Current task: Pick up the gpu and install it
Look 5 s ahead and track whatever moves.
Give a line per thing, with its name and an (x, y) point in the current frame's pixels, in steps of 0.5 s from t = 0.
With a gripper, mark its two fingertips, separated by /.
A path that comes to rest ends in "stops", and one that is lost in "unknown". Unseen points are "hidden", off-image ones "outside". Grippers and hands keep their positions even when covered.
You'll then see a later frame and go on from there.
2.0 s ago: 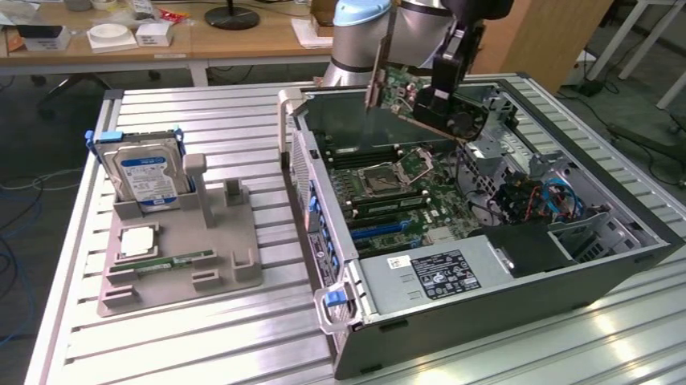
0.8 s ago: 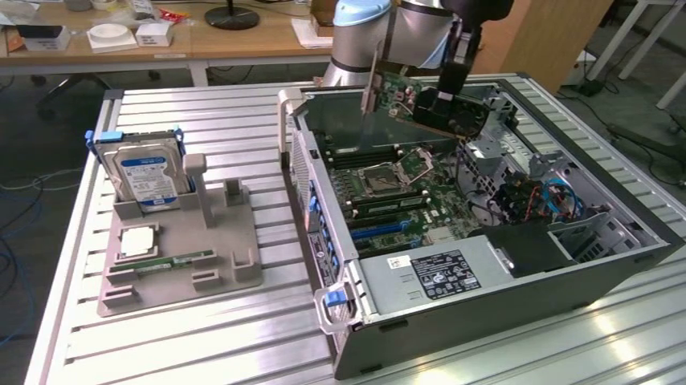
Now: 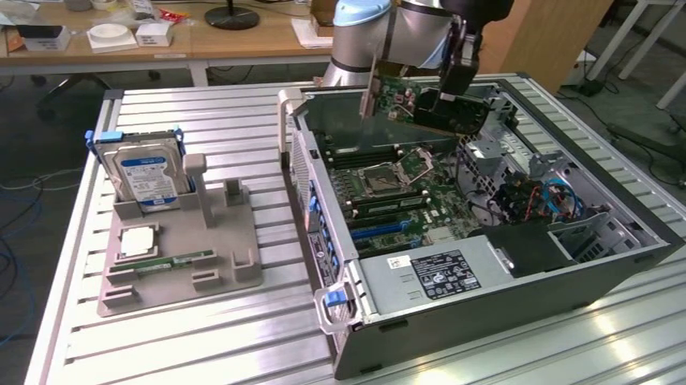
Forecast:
graphics card: (422, 106) (422, 106) (422, 107) (421, 107) (421, 108) (421, 108) (421, 109) (420, 114) (418, 118) (417, 123) (415, 128)
gripper: (440, 108)/(439, 115) (439, 109)/(440, 115) (439, 109)/(440, 116) (438, 109)/(441, 116) (438, 109)/(441, 116) (437, 109)/(441, 116) (438, 110)/(442, 117) (437, 113)/(442, 120) (434, 118)/(439, 125) (431, 122)/(435, 130) (429, 128)/(434, 135)

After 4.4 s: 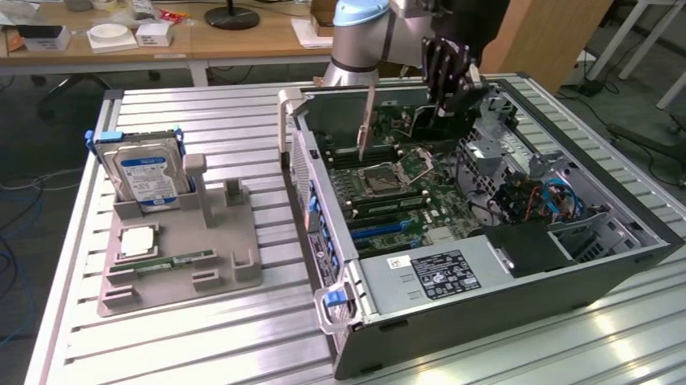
graphics card: (417, 122) (415, 127) (414, 132) (412, 137) (411, 140) (411, 144) (409, 147) (406, 151) (405, 155) (403, 159) (401, 163)
gripper: (431, 122)/(435, 129) (430, 127)/(434, 134) (428, 132)/(432, 139) (426, 135)/(430, 143) (422, 138)/(427, 146) (423, 142)/(428, 149) (422, 144)/(426, 152) (420, 148)/(425, 156) (419, 152)/(423, 160) (416, 156)/(421, 163) (414, 160)/(419, 168)

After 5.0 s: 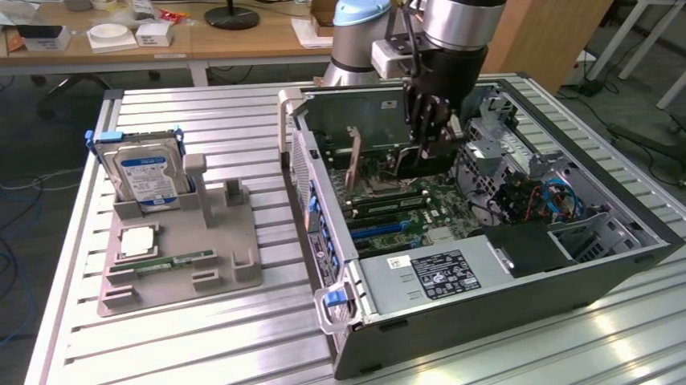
graphics card: (401, 163) (400, 167) (398, 171) (397, 175) (396, 179) (394, 183) (393, 187) (392, 191) stops
gripper: (414, 160)/(419, 168) (411, 165)/(416, 172) (413, 168)/(417, 176) (410, 172)/(415, 180) (409, 175)/(414, 183) (408, 179)/(412, 187) (405, 183)/(409, 191) (401, 187)/(406, 195) (399, 191)/(403, 199) stops

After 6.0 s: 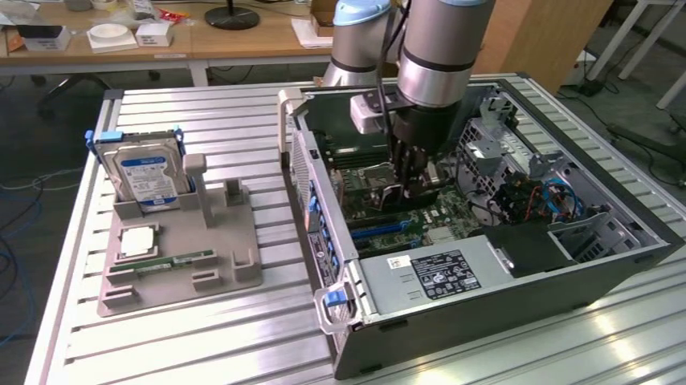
graphics card: (388, 198) (388, 199) (386, 201) (385, 203) (384, 203) (383, 204) (382, 205) stops
gripper: (399, 196)/(403, 204) (399, 198)/(403, 206) (396, 201)/(400, 209) (394, 202)/(398, 210) (393, 202)/(397, 211) (392, 203)/(396, 211) (390, 204)/(394, 213) stops

